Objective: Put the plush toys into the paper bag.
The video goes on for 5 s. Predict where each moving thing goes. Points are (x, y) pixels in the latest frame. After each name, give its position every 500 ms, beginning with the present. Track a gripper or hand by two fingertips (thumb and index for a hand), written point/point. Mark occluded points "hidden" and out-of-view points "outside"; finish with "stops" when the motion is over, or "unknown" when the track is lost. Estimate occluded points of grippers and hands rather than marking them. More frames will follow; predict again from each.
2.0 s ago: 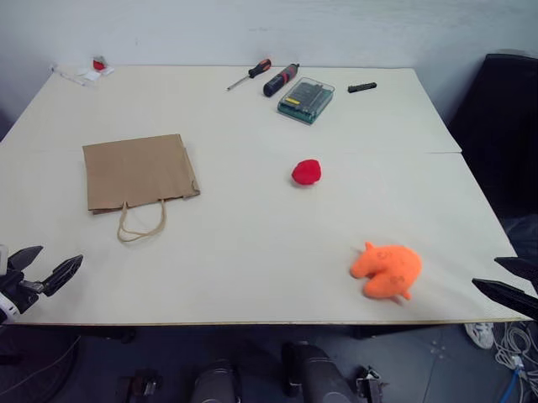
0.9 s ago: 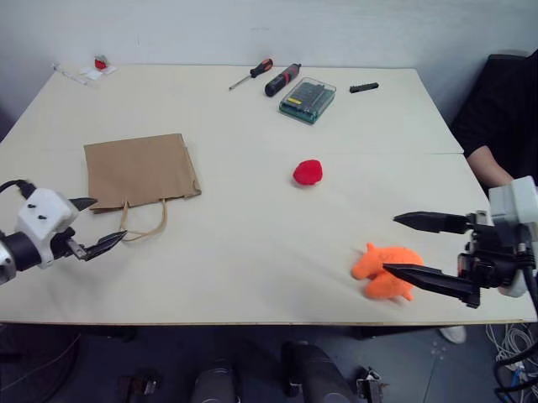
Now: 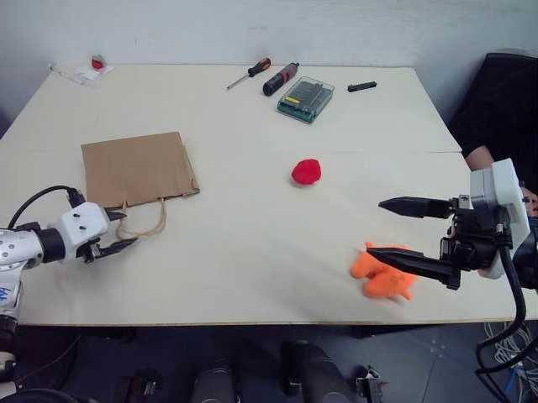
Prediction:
brown paper bag: (140, 174) (145, 173) (221, 192) (218, 189) (219, 190) (223, 196) (226, 205) (232, 204) (232, 215) (227, 210) (240, 214)
red plush toy: (307, 172) (307, 172) (307, 172) (307, 172) (307, 172) (307, 172) (303, 170) (303, 170) (296, 170) (295, 170) (302, 170)
left gripper: (127, 216)/(139, 238) (147, 217)/(150, 220) (230, 214)/(233, 218) (232, 213)/(239, 234) (233, 221)/(236, 244) (252, 206)/(255, 215) (258, 178)/(261, 181) (267, 147)/(271, 150) (274, 190)/(278, 194) (237, 123)/(240, 126) (255, 169)/(258, 171)
right gripper: (378, 205)/(366, 249) (371, 207)/(357, 251) (347, 214)/(331, 254) (348, 217)/(331, 257) (346, 215)/(330, 254) (334, 217)/(318, 254) (290, 216)/(280, 236) (239, 215)/(237, 221) (228, 226)/(224, 234) (232, 224)/(228, 233) (288, 217)/(284, 221)
human hand on the left: outside (536, 214)/(531, 227) (531, 213)/(525, 226) (532, 214)/(526, 226) (534, 215)/(529, 228) (536, 214)/(531, 226) (535, 211)/(531, 224) (530, 211)/(526, 223) (526, 204)/(521, 217) (528, 207)/(522, 219) (535, 207)/(530, 219)
human hand on the right: outside outside (530, 208)/(527, 222) (531, 209)/(528, 223) (533, 211)/(530, 225) outside outside (528, 206)/(525, 220) (522, 201)/(519, 214) (526, 202)/(523, 216) (533, 204)/(530, 217)

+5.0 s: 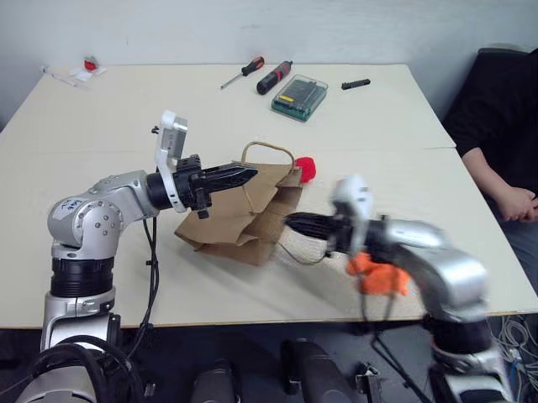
brown paper bag: (240, 214) (235, 214) (236, 212) (234, 211) (229, 211) (212, 204) (199, 205) (193, 206) (193, 208) (195, 215) (188, 217)
orange plush toy: (386, 269) (386, 269) (381, 261) (338, 236) (255, 217) (239, 196) (247, 197) (244, 197) (239, 193) (219, 202) hidden
left gripper: (255, 169)/(258, 171) (251, 170)/(255, 172) (248, 173)/(251, 175) (252, 176)/(256, 178) (263, 178)/(266, 181) (255, 163)/(258, 166) (224, 145)/(227, 147) (216, 143)/(219, 145) (227, 152)/(231, 154) (246, 148)/(249, 150) (245, 147)/(249, 149)
right gripper: (288, 217)/(284, 221) (442, 265)/(410, 279) (400, 263)/(388, 269) (342, 240)/(339, 243) (260, 216)/(256, 219) (236, 203)/(233, 208) (314, 188)/(295, 206) (328, 187)/(308, 199) (266, 191)/(258, 196) (220, 201)/(217, 206) (200, 212)/(197, 218)

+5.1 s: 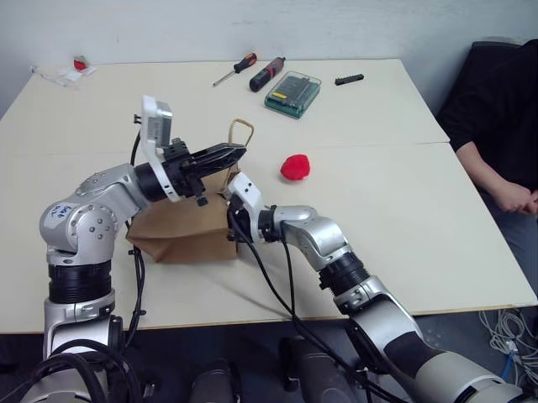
brown paper bag: (187, 217) (194, 213) (193, 217) (188, 221) (184, 221) (178, 226) (173, 233) (176, 237) (181, 235) (180, 236) (218, 207)
orange plush toy: hidden (213, 212) (206, 218) (198, 226) (194, 225) hidden hidden hidden (192, 235) (191, 235) (226, 210)
red plush toy: (295, 167) (301, 168) (298, 168) (290, 169) (263, 181) hidden hidden (204, 209) (211, 207) (210, 207) (240, 186)
left gripper: (244, 147)/(247, 149) (219, 146)/(222, 148) (211, 155)/(214, 157) (204, 166)/(207, 169) (193, 162)/(196, 165) (214, 170)/(218, 173) (237, 183)/(241, 186) (217, 172)/(220, 174) (205, 166)/(208, 169) (207, 167)/(211, 170) (220, 132)/(223, 134)
right gripper: (197, 214)/(194, 220) (257, 186)/(240, 210) (294, 178)/(280, 190) (291, 169)/(284, 172) (264, 189)/(260, 193) (225, 212)/(221, 216) (196, 211)/(192, 218) (212, 200)/(199, 218) (277, 208)/(257, 224) (276, 219)/(265, 224) (299, 170)/(295, 172)
human hand on the left: (532, 199)/(525, 212) (536, 204)/(533, 217) (536, 203)/(532, 215) (535, 199)/(529, 212) (531, 191)/(527, 209) (529, 188)/(525, 207) (529, 188)/(526, 207) (530, 189)/(526, 208) (535, 194)/(531, 211) (535, 193)/(531, 211) outside

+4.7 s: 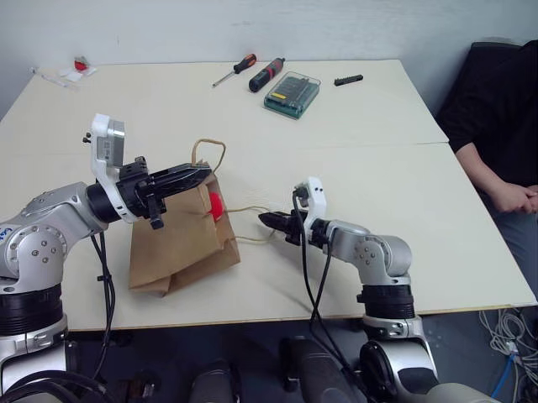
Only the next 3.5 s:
brown paper bag: (181, 236) (243, 189) (282, 167) (288, 166) (288, 166) (287, 165) (294, 173) (305, 219)
orange plush toy: (192, 235) (249, 194) (281, 175) (285, 173) (284, 172) (281, 169) hidden hidden
red plush toy: (210, 207) (260, 172) (296, 158) (302, 158) (299, 157) hidden hidden hidden
left gripper: (208, 168)/(212, 170) (227, 108)/(231, 110) (252, 102)/(255, 104) (221, 136)/(237, 156) (242, 160)/(263, 188) (266, 171)/(283, 186) (275, 177)/(281, 181) (275, 215)/(279, 218)
right gripper: (262, 214)/(258, 217) (324, 140)/(320, 143) (346, 113)/(341, 116) (374, 136)/(353, 148) (324, 168)/(312, 176) (290, 187)/(286, 190) (327, 202)/(323, 205) (407, 232)/(395, 265)
human hand on the left: (535, 194)/(531, 212) outside outside outside (536, 207)/(535, 219) (536, 212)/(535, 222) (536, 213)/(535, 223) outside

